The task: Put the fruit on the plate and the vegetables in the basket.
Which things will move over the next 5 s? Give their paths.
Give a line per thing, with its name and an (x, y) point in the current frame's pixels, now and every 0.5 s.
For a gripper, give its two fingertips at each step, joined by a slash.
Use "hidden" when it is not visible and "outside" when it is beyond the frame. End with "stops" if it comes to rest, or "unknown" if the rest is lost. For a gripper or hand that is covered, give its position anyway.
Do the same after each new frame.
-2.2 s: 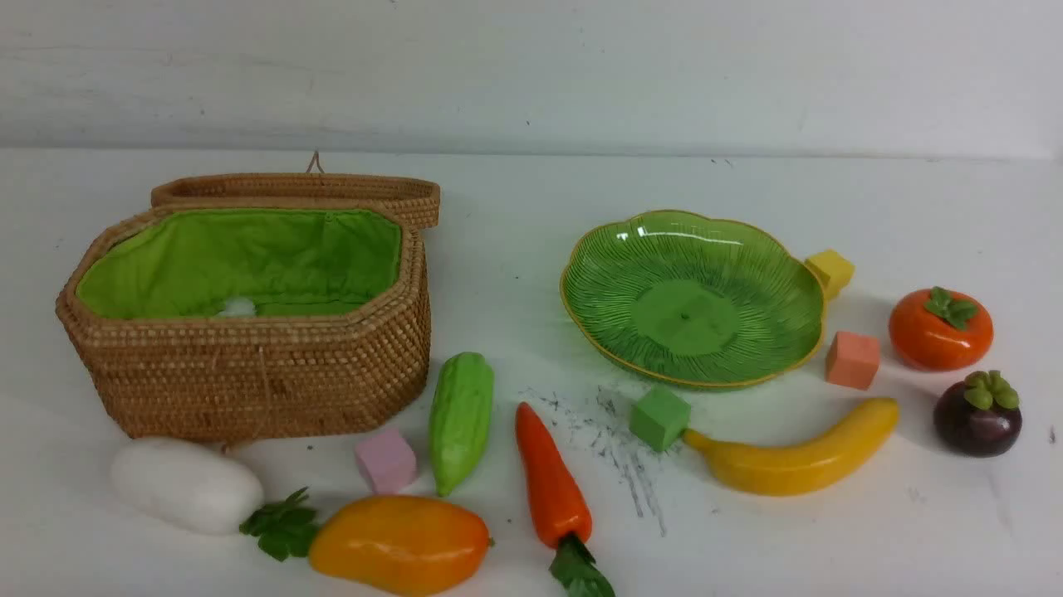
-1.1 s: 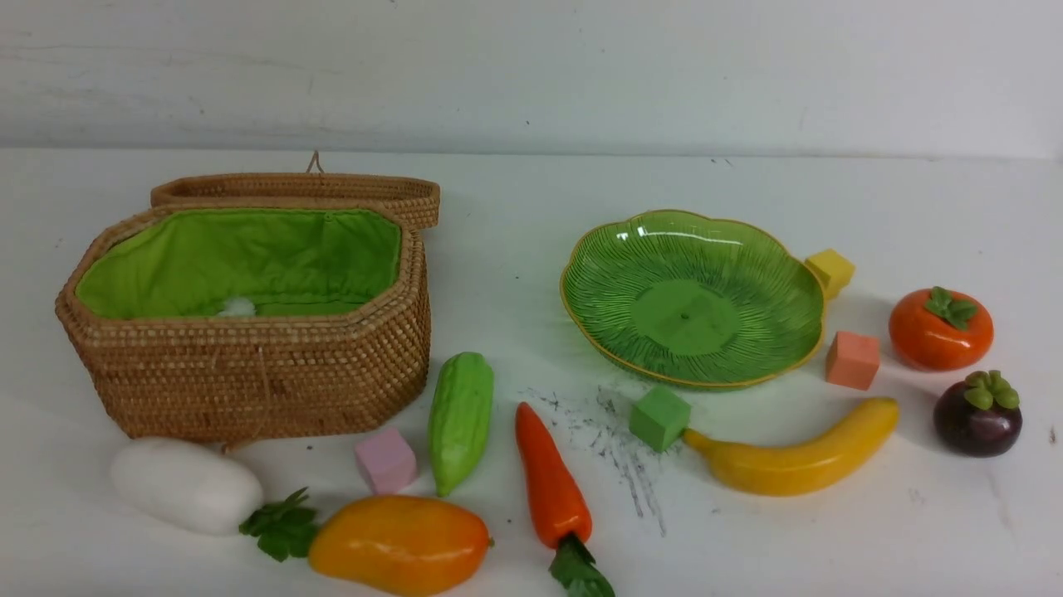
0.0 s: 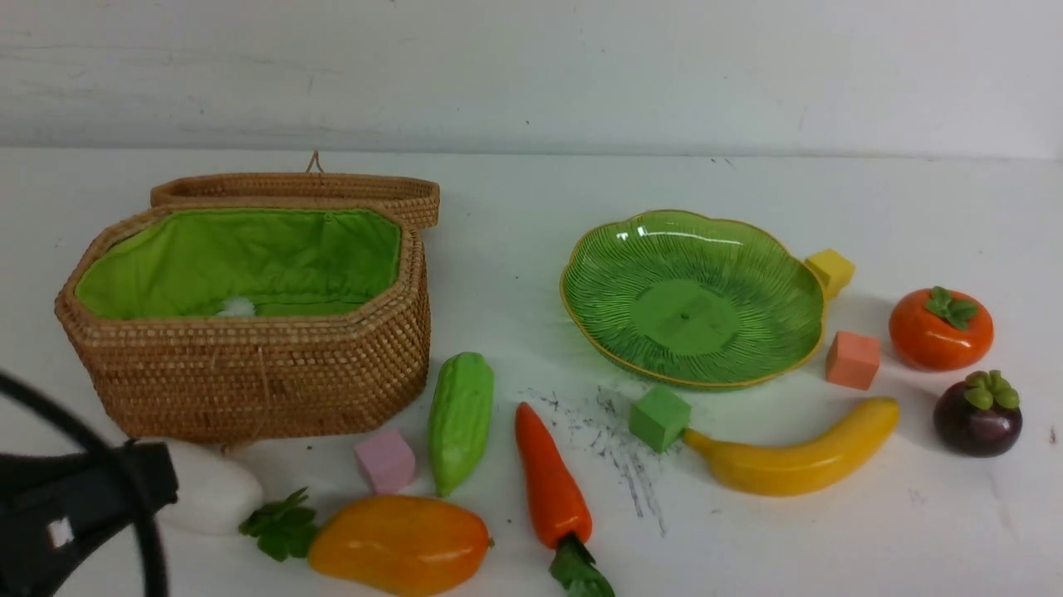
white radish with green leaves: (204, 493) (204, 493) (204, 493) (204, 493) (204, 494) (201, 499) (182, 520) (174, 462) (213, 214) (238, 233) hidden
robot's left gripper: (155, 474)/(155, 474) (205, 450)/(205, 450) (196, 498)/(196, 498) (191, 503)/(193, 511) (182, 460)/(181, 541) (199, 449)/(184, 525) (195, 494)/(175, 570) (184, 526)/outside (192, 172)/(233, 242) (229, 159)/(271, 242) (284, 246)/(317, 270)

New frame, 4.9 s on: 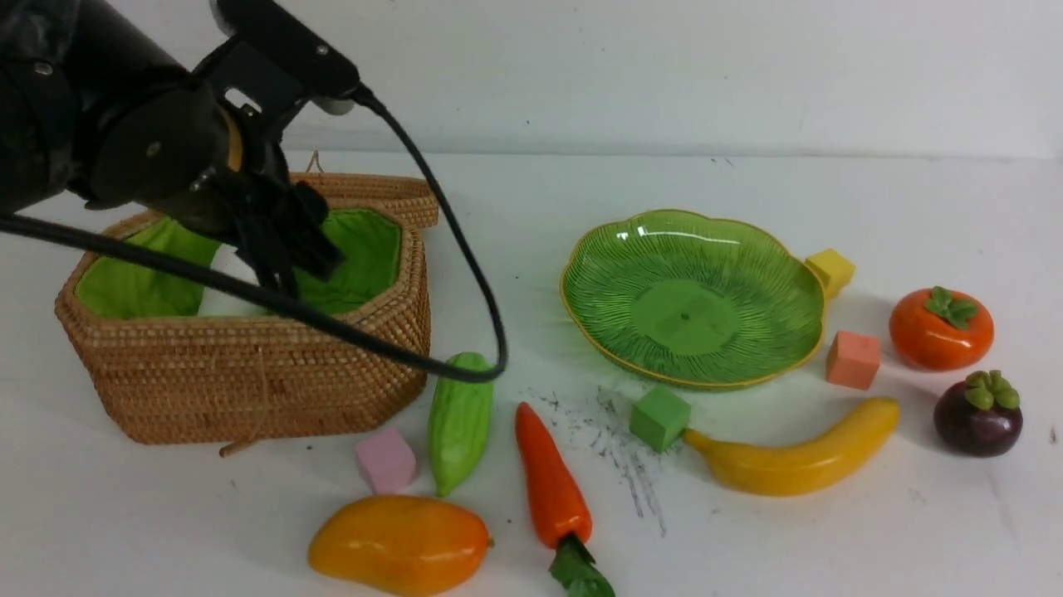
white radish with green leaves: (257, 290) hidden (294, 318) (294, 318) (294, 318) hidden hidden (294, 318) hidden hidden hidden
orange mango: (400, 544) (397, 550) (393, 559) (426, 526) (603, 366) (706, 291) (706, 317) (724, 327) (735, 336) stops
robot's left gripper: (239, 189)/(296, 233) (388, 533)/(393, 553) (418, 506)/outside (405, 528)/outside (637, 275)/(701, 322) (713, 239)/(762, 281) (695, 255)/(758, 298) (631, 186)/(640, 189) (469, 392)/(469, 392) (431, 424)/(486, 443) (433, 399)/(500, 423)

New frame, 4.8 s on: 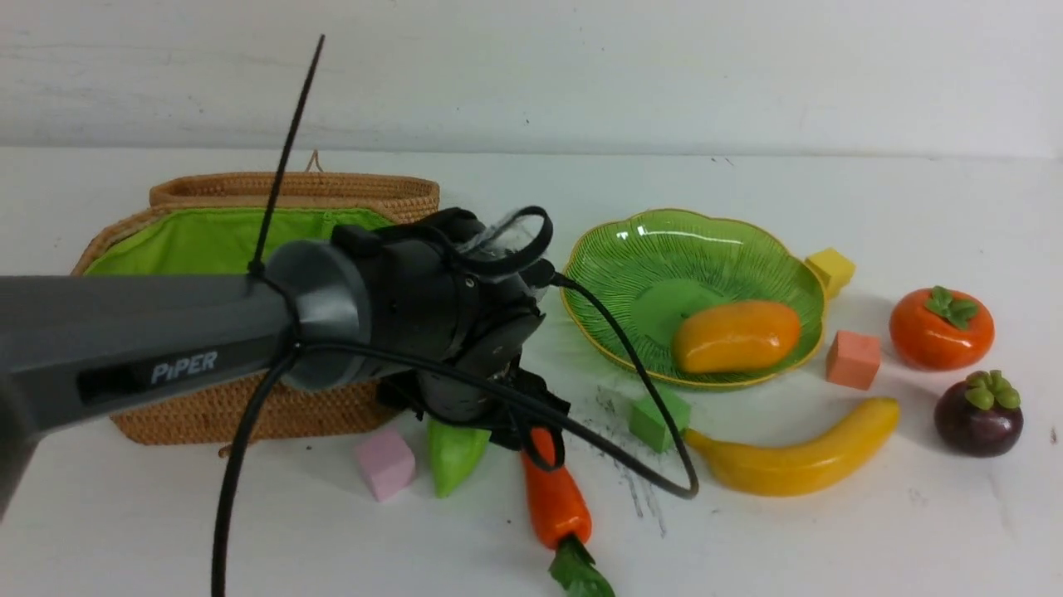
green gourd: (460, 421) (471, 422) (512, 370) (429, 295) (249, 229) (224, 287) (234, 296) (243, 306) stops
robot's left gripper: (431, 403)/(501, 426) (451, 411)/(515, 433) (465, 397)/(520, 420) (352, 186)/(399, 247) (224, 214)/(240, 272) (174, 162)/(223, 243) (254, 161)/(254, 161) (76, 457)/(76, 457) outside outside outside
robot's right gripper: outside outside outside outside outside outside outside (844, 476)/(877, 456) (604, 465)/(639, 446) (530, 517)/(593, 487) (534, 525)/(579, 505)

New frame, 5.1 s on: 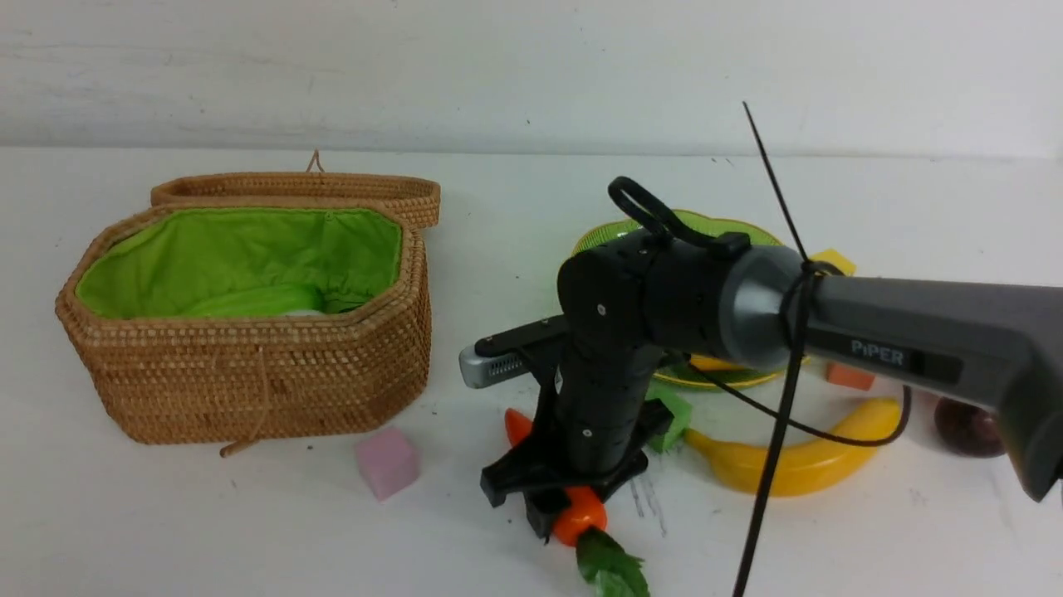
carrot with green leaves: (570, 502) (291, 129) (257, 294) stops
yellow banana: (797, 458) (797, 458) (797, 458) (797, 458) (797, 458) (797, 458) (813, 466) (797, 443) (669, 219) (691, 181) (671, 242)
robot's right gripper: (536, 526)/(581, 504) (275, 176)/(319, 140) (223, 225)/(279, 147) (531, 138)/(532, 136) (911, 368)/(927, 357) (779, 499)/(788, 424) (765, 500)/(766, 460) (753, 494)/(760, 458) (624, 155)/(656, 166) (635, 198)/(655, 168) (649, 253)/(669, 218)

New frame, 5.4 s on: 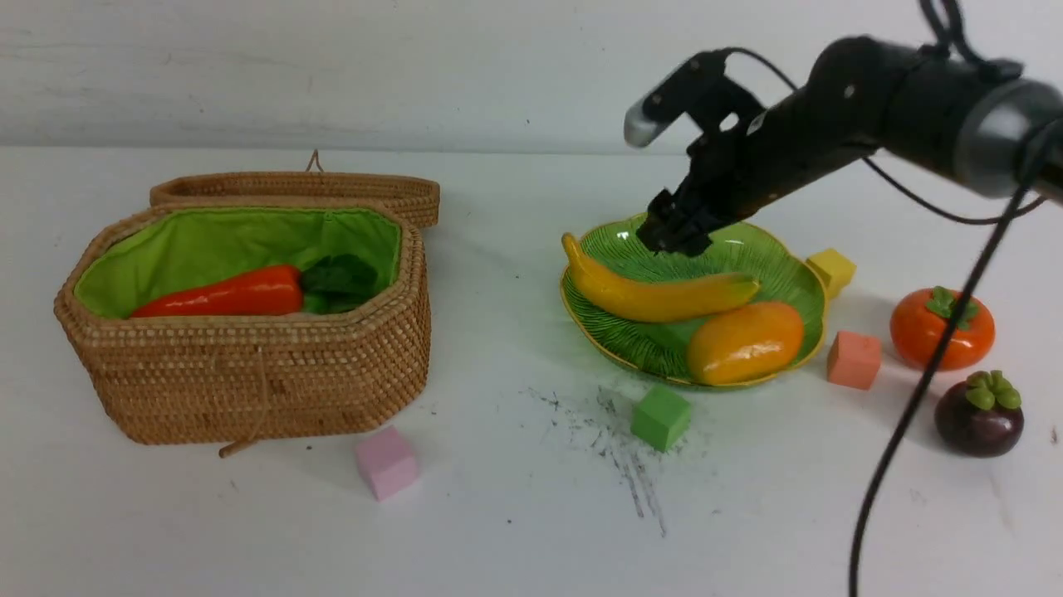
yellow banana: (654, 292) (683, 287) (679, 305) (681, 303) (681, 303) (681, 303) (686, 303) stops
dark purple mangosteen: (978, 415) (978, 415) (978, 415) (978, 416) (978, 420) (752, 267) (616, 307) (626, 272) (631, 250) stops
orange persimmon: (942, 328) (942, 328) (942, 328) (942, 328) (942, 328) (942, 328) (942, 328) (942, 328) (943, 323) (948, 308) (952, 294)
robot's left gripper: outside outside outside outside outside (8, 532)/(18, 542) (22, 565)/(31, 575) (22, 567)/(32, 579) (22, 567)/(33, 579) (28, 569)/(39, 581) (37, 578)/(47, 592)
robot's right gripper: (647, 240)/(688, 197) (909, 210)/(911, 210) (980, 379)/(1054, 392) (924, 420)/(1006, 437) (924, 427)/(997, 440) (706, 268)/(768, 268) (592, 273)/(660, 267) (754, 231)/(789, 221) (974, 301)/(1032, 329) (920, 304)/(965, 344) (926, 301)/(969, 331)

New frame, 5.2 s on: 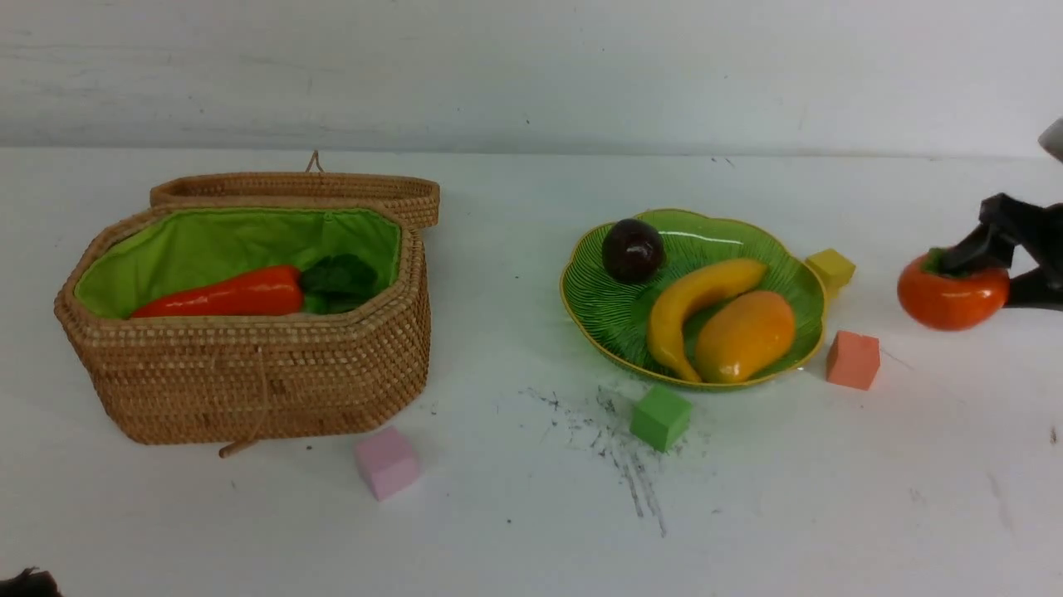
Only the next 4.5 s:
yellow banana: (691, 303) (691, 303) (676, 303) (659, 303) stops
orange persimmon: (953, 289) (729, 239) (706, 250) (724, 275) stops
robot's left gripper: outside outside outside outside outside (37, 556)/(37, 556) outside stops
robot's right gripper: (944, 273)/(989, 301) (724, 216)/(768, 233) (694, 248)/(754, 259) (950, 142)/(966, 142) outside outside outside outside outside outside

